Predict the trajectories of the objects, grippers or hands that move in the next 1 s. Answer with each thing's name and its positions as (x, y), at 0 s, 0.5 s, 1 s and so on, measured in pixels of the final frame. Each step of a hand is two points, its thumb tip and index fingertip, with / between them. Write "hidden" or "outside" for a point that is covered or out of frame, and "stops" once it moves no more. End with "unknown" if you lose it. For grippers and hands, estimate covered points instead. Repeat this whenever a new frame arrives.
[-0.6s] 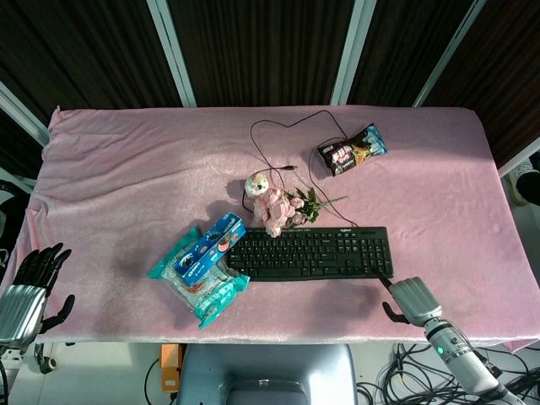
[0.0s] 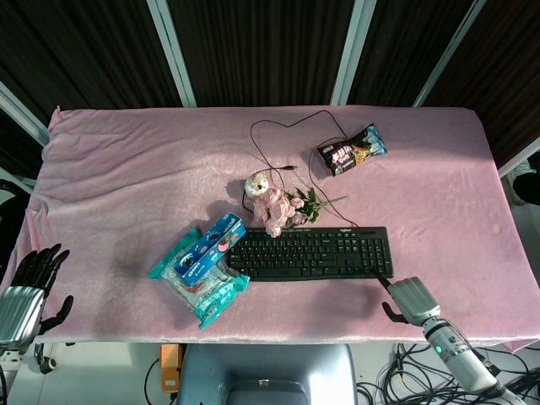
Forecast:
right robot hand: (384, 304)/(374, 271) (384, 303)/(373, 271) (397, 294)/(392, 255)

